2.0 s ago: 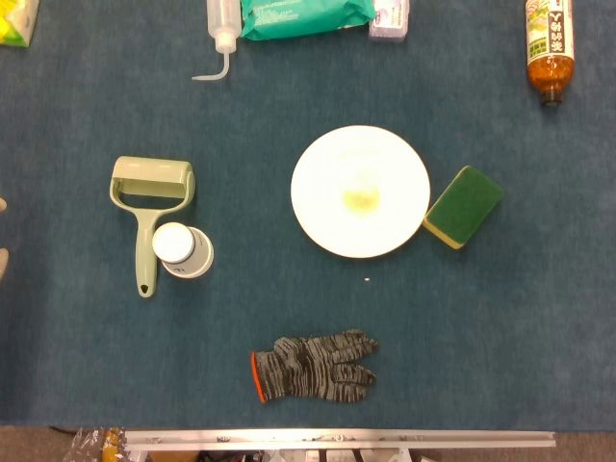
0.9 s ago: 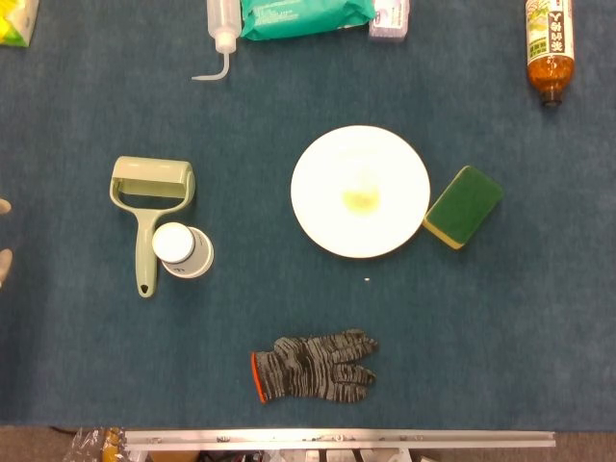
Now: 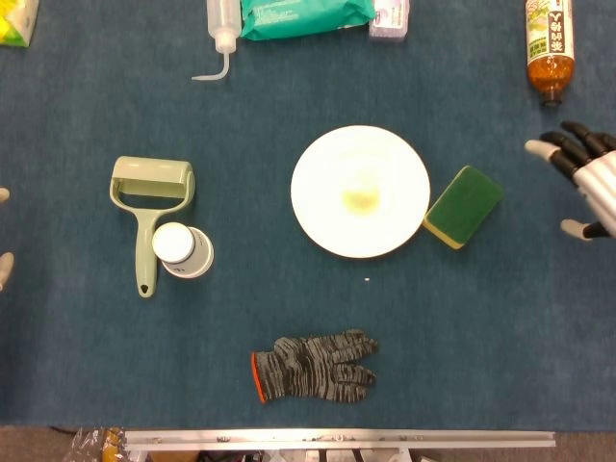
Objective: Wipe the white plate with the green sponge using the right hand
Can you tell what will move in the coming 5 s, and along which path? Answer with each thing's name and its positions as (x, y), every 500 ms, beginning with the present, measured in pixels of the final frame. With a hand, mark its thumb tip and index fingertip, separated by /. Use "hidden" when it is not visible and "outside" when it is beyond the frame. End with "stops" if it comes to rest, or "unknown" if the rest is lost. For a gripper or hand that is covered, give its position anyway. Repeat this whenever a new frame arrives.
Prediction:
green and yellow sponge: (463, 207) (463, 207) (463, 207) (463, 207) (463, 207) (463, 207) (467, 211) (473, 205) (454, 176) (410, 173) (386, 178)
left hand: (9, 255)/(6, 193) (11, 257)/(8, 196) (12, 259)/(8, 199) (12, 260)/(9, 199) (12, 263)/(8, 202) (10, 265)/(6, 204) (9, 265)/(3, 205) (10, 262)/(5, 201) (13, 263)/(8, 202) (14, 264)/(9, 203) (13, 268)/(8, 208)
right hand: (563, 224)/(527, 145) (543, 222)/(502, 148) (518, 212)/(473, 142) (503, 223)/(453, 158) (495, 223)/(443, 160) (486, 223)/(434, 162) (486, 225)/(438, 164) (497, 221)/(447, 154) (478, 192)/(430, 126) (434, 186)/(386, 130) (411, 187)/(361, 136)

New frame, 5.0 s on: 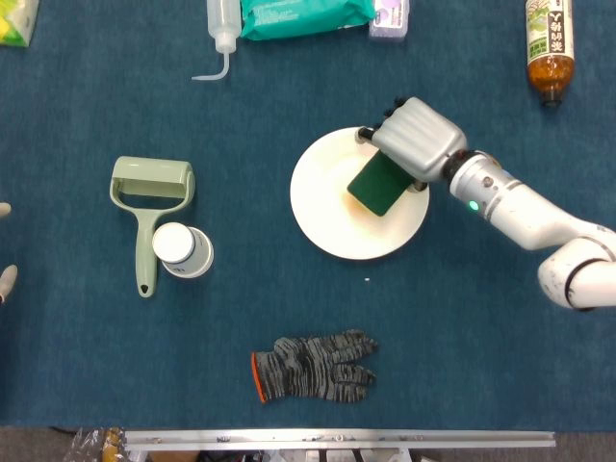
green and yellow sponge: (385, 178) (377, 179) (391, 168) (373, 164) (359, 174) (370, 172) (373, 167) (363, 176) (385, 167) (371, 163) (379, 166)
right hand: (410, 187)/(359, 137) (404, 185)/(352, 141) (420, 175)/(367, 127) (401, 171)/(349, 121) (387, 179)/(332, 133) (397, 177)/(344, 133) (400, 172)/(347, 126) (391, 181)/(336, 136) (412, 172)/(360, 126) (400, 168)/(347, 122) (407, 173)/(355, 126)

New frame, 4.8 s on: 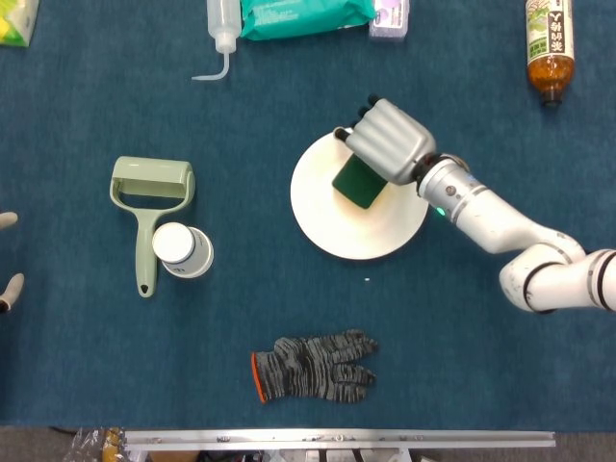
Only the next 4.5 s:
green and yellow sponge: (365, 173) (400, 156) (355, 173) (392, 160) (439, 171) (466, 213) (469, 218) stops
left hand: (20, 276)/(13, 218) (22, 275)/(17, 217) (18, 274)/(12, 215) (19, 274)/(12, 215) (28, 270)/(23, 211) (38, 269)/(35, 209) (39, 267)/(37, 207) (38, 248)/(38, 198) (6, 228)/(2, 183) (11, 233)/(8, 190)
right hand: (393, 178)/(339, 134) (429, 165)/(379, 114) (384, 178)/(330, 132) (421, 168)/(370, 118) (467, 185)/(420, 124) (493, 227)/(449, 168) (501, 247)/(447, 169) (574, 219)/(544, 118) outside outside

